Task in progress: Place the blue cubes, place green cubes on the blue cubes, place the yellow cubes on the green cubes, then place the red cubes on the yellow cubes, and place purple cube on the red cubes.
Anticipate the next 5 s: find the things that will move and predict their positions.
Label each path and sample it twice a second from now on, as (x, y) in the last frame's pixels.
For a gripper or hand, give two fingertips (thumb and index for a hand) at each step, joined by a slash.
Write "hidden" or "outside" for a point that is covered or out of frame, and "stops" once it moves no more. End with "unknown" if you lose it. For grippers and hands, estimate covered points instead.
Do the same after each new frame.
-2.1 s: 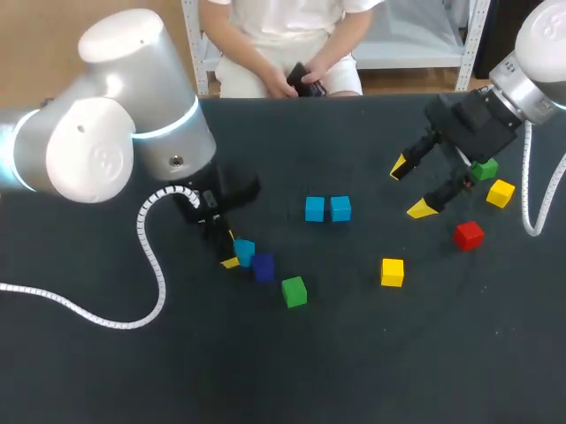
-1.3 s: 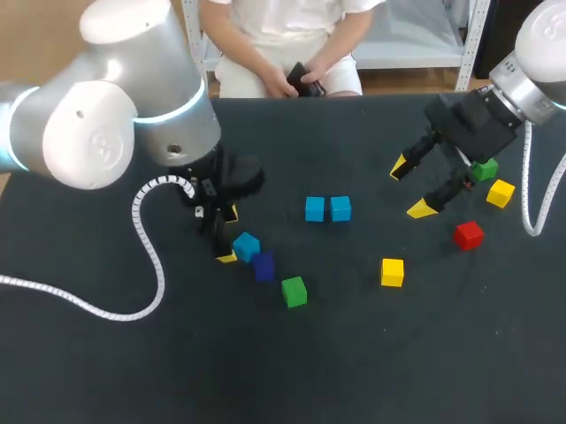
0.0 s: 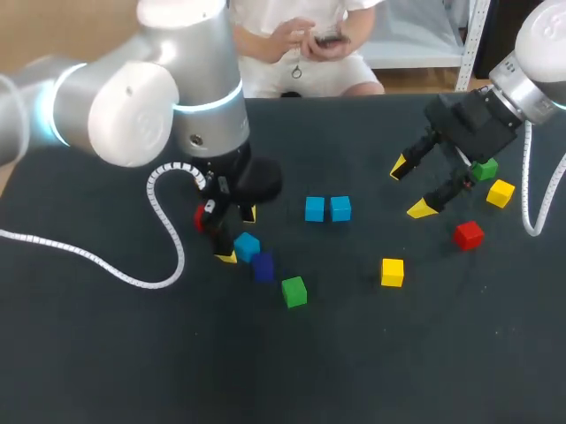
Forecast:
hand on the left: (305, 36)/(314, 24) (309, 48)/(314, 51) (309, 59)/(309, 92) (310, 73)/(307, 92) (310, 73)/(310, 93) (309, 68)/(314, 89) (314, 66)/(321, 89) (310, 70)/(318, 92) stops
hand on the right: (337, 28)/(310, 40) (344, 41)/(311, 58) (346, 67)/(320, 86) (337, 72)/(322, 95) (339, 72)/(324, 95) (341, 67)/(325, 91) (346, 64)/(331, 86) (342, 68)/(328, 90) stops
robot's left gripper: (250, 220)/(232, 257) (250, 222)/(231, 259) (251, 221)/(231, 257) (244, 236)/(238, 246) (243, 231)/(231, 256) (257, 219)/(242, 256) (269, 219)/(240, 254) (272, 226)/(235, 259) (269, 231)/(234, 260) (261, 237)/(247, 248) (247, 242)/(237, 253)

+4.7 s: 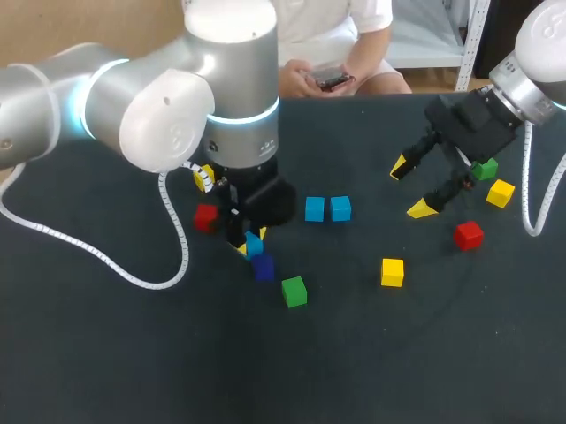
light blue cube: (252, 245) (237, 248) (244, 236) (251, 224) (258, 214) (262, 209) (266, 205) (271, 205) (278, 205) (283, 205) (285, 207)
robot's left gripper: (258, 239)/(245, 249) (242, 240)/(235, 252) (235, 233)/(233, 246) (243, 213)/(244, 226) (259, 202)/(260, 214) (258, 198)/(260, 210) (266, 196)/(267, 208) (266, 195)/(268, 207) (274, 193)/(275, 205) (283, 198)/(284, 211) (284, 196)/(286, 209)

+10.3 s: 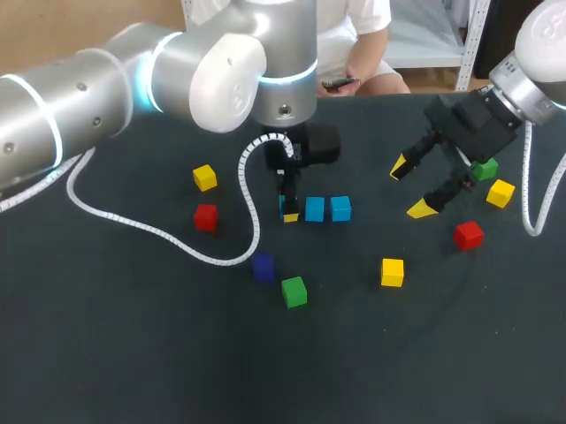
robot's left gripper: (288, 197)/(291, 217) (281, 187)/(288, 221) (269, 185)/(277, 221) (263, 192)/(272, 229) (263, 184)/(271, 222) (257, 187)/(264, 228) (265, 194)/(272, 236) (269, 187)/(273, 229) (274, 187)/(279, 226) (275, 182)/(280, 221) (278, 179)/(283, 216)

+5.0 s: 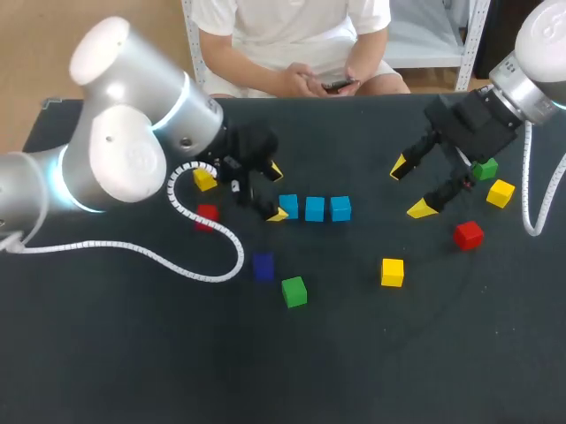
robot's left gripper: (278, 179)/(283, 215) (282, 182)/(287, 215) (288, 198)/(290, 210) (286, 211)/(288, 224) (283, 203)/(285, 216) (284, 209)/(286, 222) (285, 209)/(287, 221) (283, 208)/(285, 220) (285, 207)/(286, 219) (285, 200)/(288, 224) (281, 190)/(288, 227)

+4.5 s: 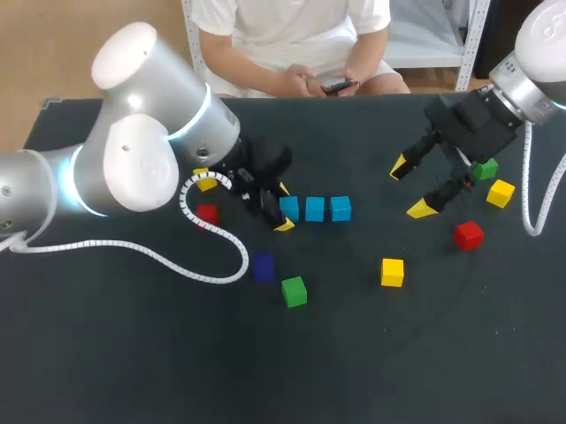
robot's left gripper: (285, 200)/(288, 224) (281, 190)/(288, 227) (276, 175)/(281, 220) (259, 181)/(266, 228) (241, 179)/(245, 227) (253, 167)/(254, 213) (262, 164)/(262, 209) (255, 167)/(256, 212) (247, 167)/(246, 212) stops
robot's right gripper: (410, 213)/(395, 178) (410, 213)/(395, 178) (410, 213)/(395, 178) (410, 213)/(395, 178) (410, 213)/(395, 178) (410, 213)/(395, 178) (410, 213)/(395, 178) (410, 213)/(395, 178) (410, 213)/(395, 178) (410, 213)/(395, 178) (368, 216)/(345, 178)

